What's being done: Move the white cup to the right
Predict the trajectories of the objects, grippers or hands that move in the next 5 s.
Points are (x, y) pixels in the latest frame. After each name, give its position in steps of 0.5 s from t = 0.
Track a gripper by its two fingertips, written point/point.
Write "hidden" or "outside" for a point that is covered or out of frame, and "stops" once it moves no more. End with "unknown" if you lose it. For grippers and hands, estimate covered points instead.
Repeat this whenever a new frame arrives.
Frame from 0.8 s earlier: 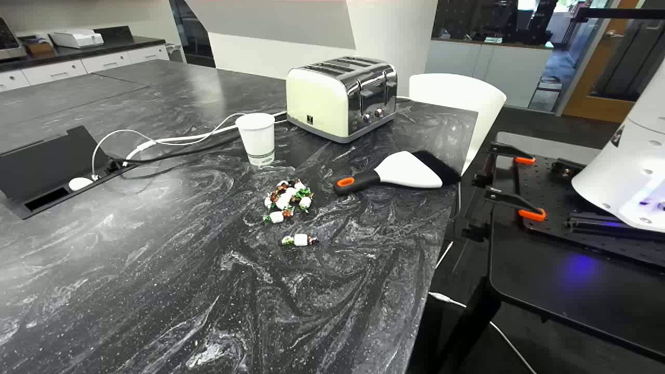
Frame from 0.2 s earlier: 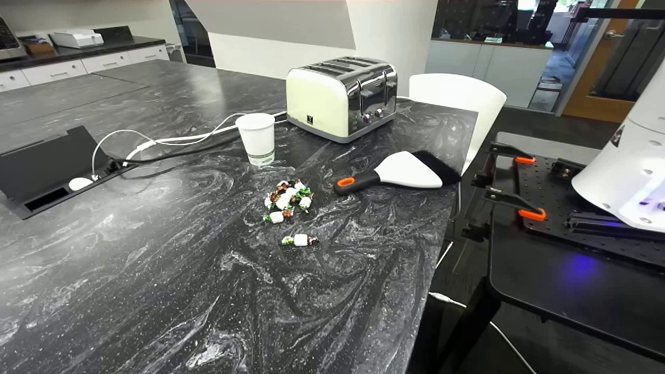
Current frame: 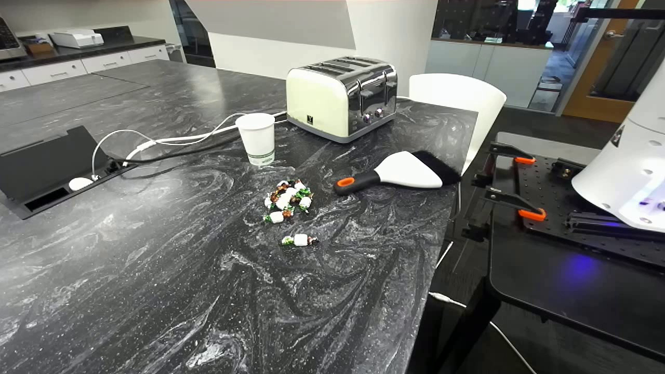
white paper cup: (258, 139) (258, 139) (258, 139) (258, 139) (258, 139) (258, 139) (258, 139) (259, 139) (262, 138) (268, 127) (306, 106)
gripper: outside outside outside (309, 21)/(294, 32) (282, 53)/(264, 65) (274, 80)/(255, 93) (276, 100)/(259, 113) (280, 114)/(267, 125) (274, 121)/(272, 123) (269, 116)/(268, 116) (301, 85)/(300, 85)

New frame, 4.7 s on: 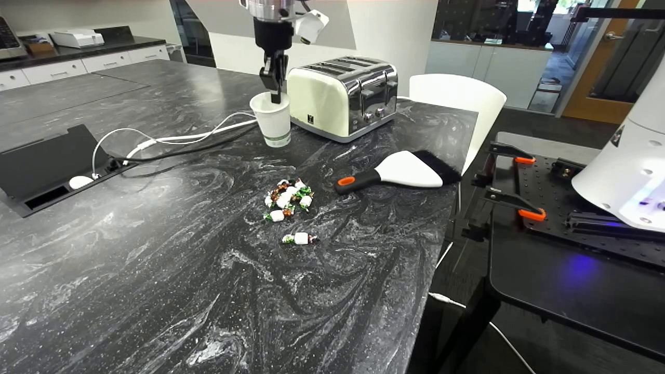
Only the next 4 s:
white paper cup: (272, 118) (336, 95) (399, 72) (444, 83) (436, 102) (431, 110) stops
gripper: (277, 102)/(276, 103) (329, 74)/(329, 74) (401, 56)/(401, 57) (450, 70)/(450, 70) (446, 89)/(445, 89) (440, 99)/(439, 100) (442, 96)/(433, 99) (453, 59)/(437, 67) (451, 16)/(442, 22)

